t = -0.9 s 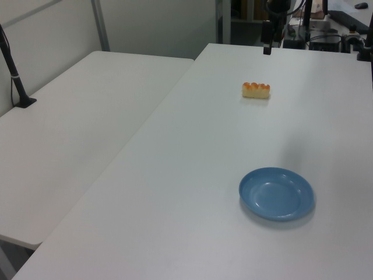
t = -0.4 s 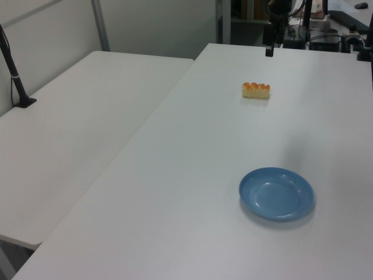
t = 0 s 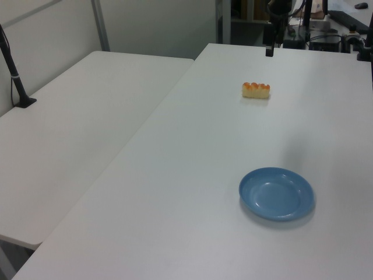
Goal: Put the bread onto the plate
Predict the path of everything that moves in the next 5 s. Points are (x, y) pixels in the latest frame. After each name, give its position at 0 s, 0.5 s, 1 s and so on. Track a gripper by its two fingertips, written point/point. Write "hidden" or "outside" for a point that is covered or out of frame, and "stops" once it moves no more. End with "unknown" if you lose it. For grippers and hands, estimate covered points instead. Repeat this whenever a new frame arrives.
bread: (256, 90) (256, 90) (256, 90) (256, 90) (252, 92) (237, 99) (240, 113) (260, 157) (272, 183) (273, 193) (274, 193)
gripper: (279, 44)/(270, 56) (282, 38)/(277, 50) (274, 52)/(269, 63) (265, 81)/(259, 93) (261, 89)/(256, 98) (240, 100)/(238, 105) (243, 112)/(242, 117) (263, 160)/(263, 167) (279, 184)/(277, 193) (276, 179)/(270, 200) (260, 139)/(251, 161)

